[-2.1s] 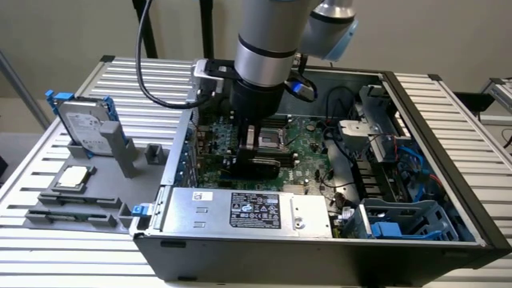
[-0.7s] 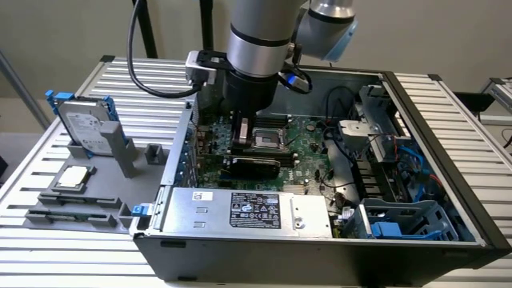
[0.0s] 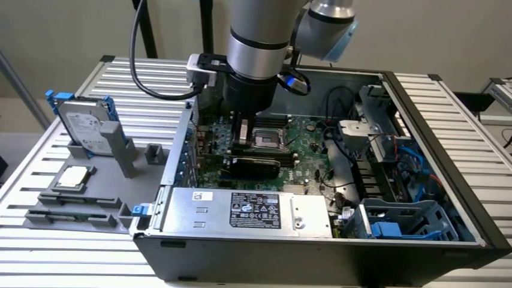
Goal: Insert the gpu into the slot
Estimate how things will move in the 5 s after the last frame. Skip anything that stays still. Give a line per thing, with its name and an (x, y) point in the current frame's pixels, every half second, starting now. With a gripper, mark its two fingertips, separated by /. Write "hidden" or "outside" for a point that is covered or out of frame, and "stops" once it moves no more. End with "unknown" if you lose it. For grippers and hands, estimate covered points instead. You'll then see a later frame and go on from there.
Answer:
gripper: (237, 152)/(237, 152) (237, 154)/(237, 154) (237, 156)/(237, 156) (236, 157)/(236, 157) (236, 152)/(236, 152) (235, 149)/(235, 149) (226, 148)/(226, 149) (219, 149)/(219, 149) (213, 150)/(213, 150) (207, 149)/(207, 149) (205, 149)/(205, 149)

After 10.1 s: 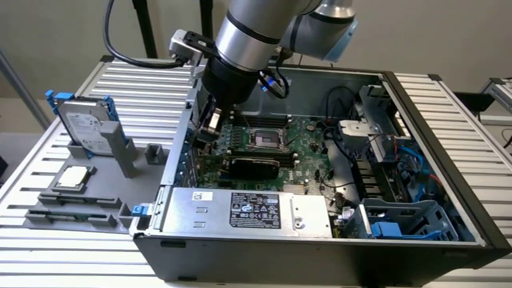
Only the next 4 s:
gripper: (199, 145)/(199, 145) (199, 145)/(199, 145) (200, 143)/(200, 143) (205, 144)/(205, 144) (212, 146)/(212, 146) (223, 147)/(223, 147) (234, 148)/(234, 148) (243, 149)/(243, 149) (244, 148)/(244, 149)

